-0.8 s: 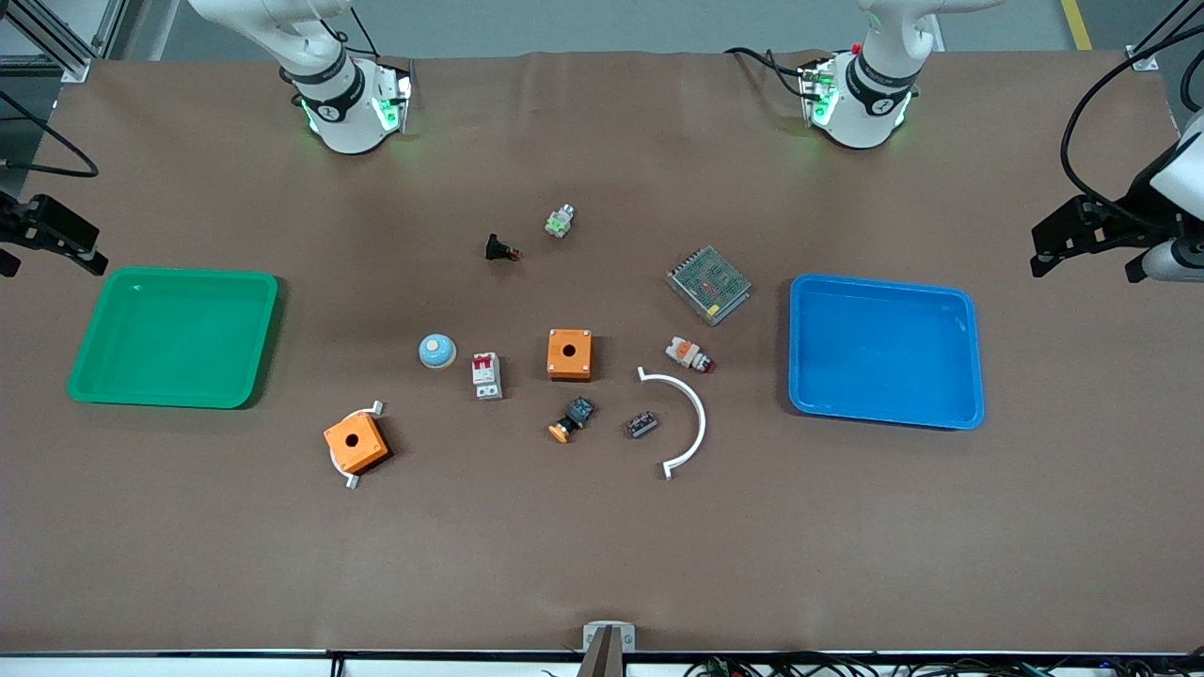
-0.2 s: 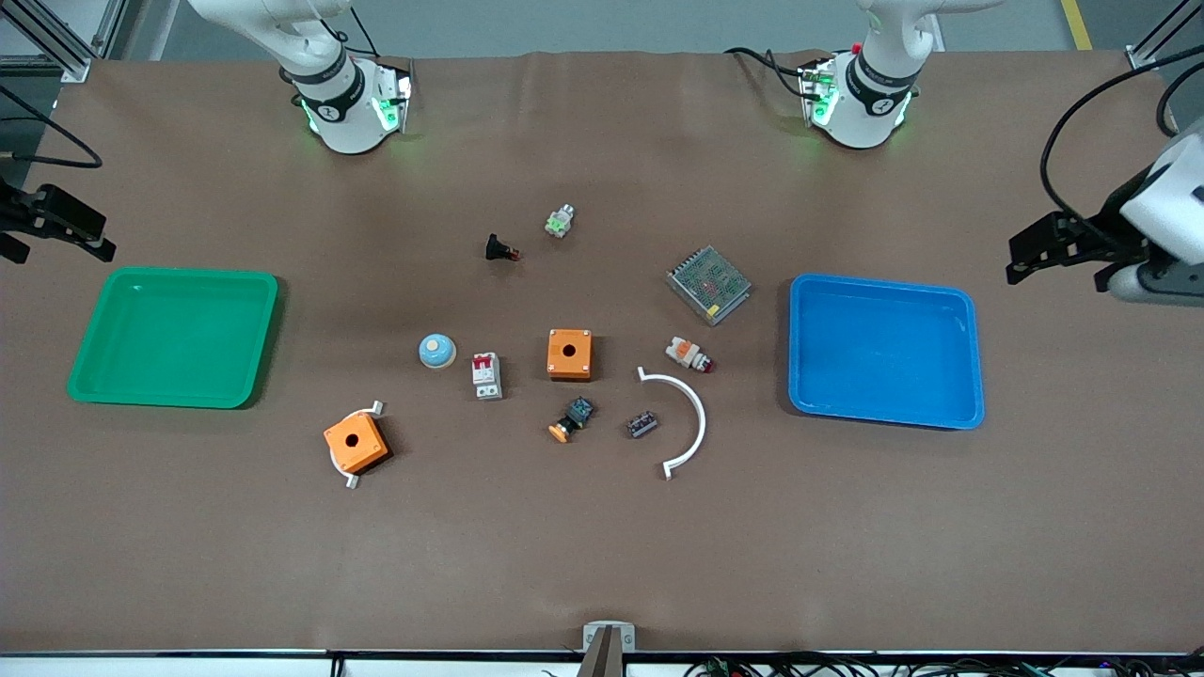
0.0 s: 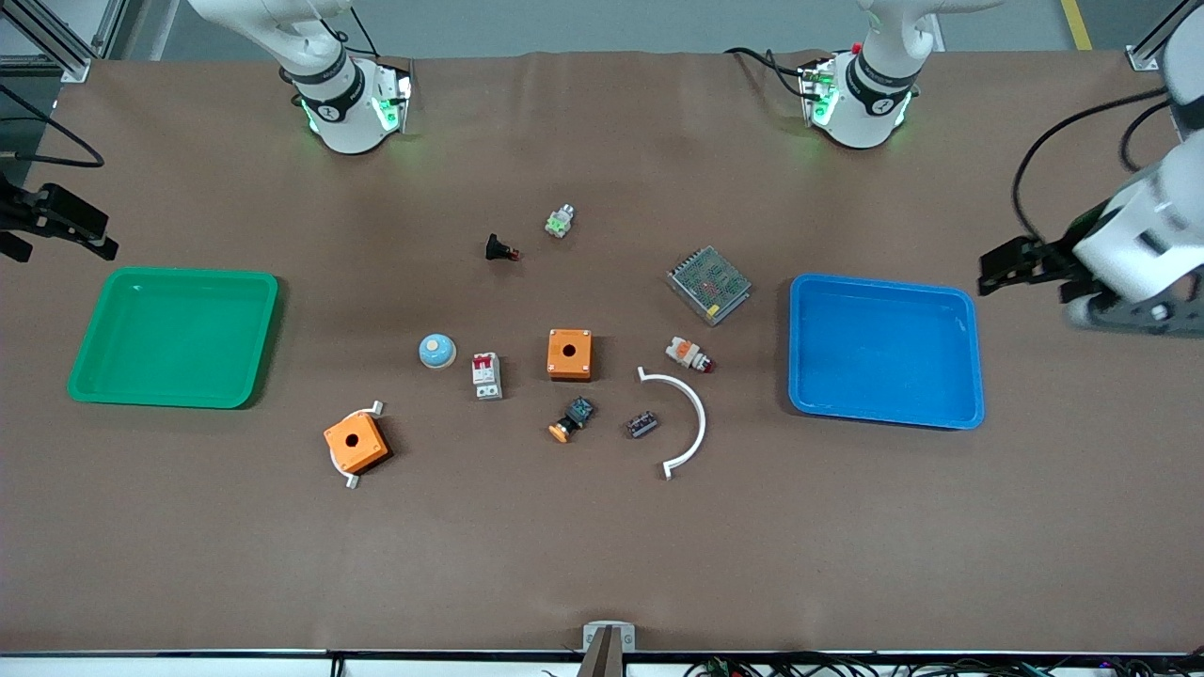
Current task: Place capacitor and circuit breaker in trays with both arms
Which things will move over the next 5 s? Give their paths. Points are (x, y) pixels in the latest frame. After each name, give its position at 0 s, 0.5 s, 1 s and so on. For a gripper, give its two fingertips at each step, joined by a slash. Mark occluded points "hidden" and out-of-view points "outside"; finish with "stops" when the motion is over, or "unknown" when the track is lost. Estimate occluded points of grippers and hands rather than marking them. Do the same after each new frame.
white and red circuit breaker: (487, 376) (487, 376) (487, 376) (487, 376) (487, 376) (487, 376) (461, 374) (372, 358) (277, 344) (224, 322) (199, 316)
small black capacitor: (641, 425) (641, 425) (641, 425) (641, 425) hidden hidden (715, 440) (784, 420) (869, 384) (856, 375) (853, 370)
robot's left gripper: (983, 290)/(1059, 296) (802, 345)/(864, 347) (681, 417)/(733, 401) (626, 443)/(669, 421) (618, 434)/(661, 416) (627, 435)/(653, 425) (654, 453)/(680, 442) (777, 424)/(807, 418) (858, 381)/(886, 379) (841, 369)/(868, 371) (839, 379)/(882, 382)
robot's right gripper: (34, 256)/(113, 254) (81, 270)/(158, 264) (321, 363)/(381, 348) (422, 376)/(475, 365) (453, 384)/(500, 374) (472, 380)/(498, 374) (466, 380)/(488, 376) (350, 355)/(378, 352) (256, 343)/(283, 339) (192, 316)/(215, 311) (170, 316)/(192, 310)

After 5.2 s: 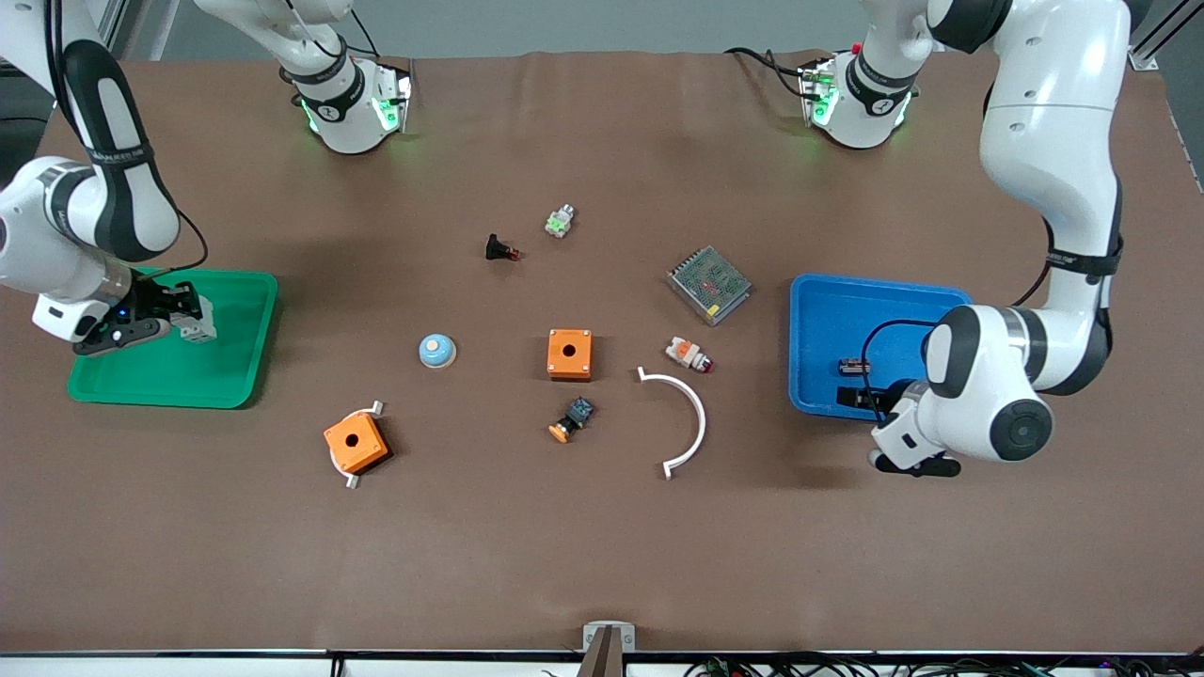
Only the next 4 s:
robot's left gripper: (844, 394)/(895, 398) (918, 410)/(981, 413) (1005, 357)/(1080, 357) (1022, 298)/(1103, 300) (1030, 294)/(1113, 299) (1038, 277)/(1124, 283) stops
robot's right gripper: (176, 320)/(197, 314) (193, 327)/(216, 319) (157, 327)/(202, 306) (117, 296)/(177, 282) (88, 279)/(162, 271) (103, 286)/(175, 278) (102, 285)/(174, 277) (103, 283)/(177, 274) (80, 271)/(155, 264)

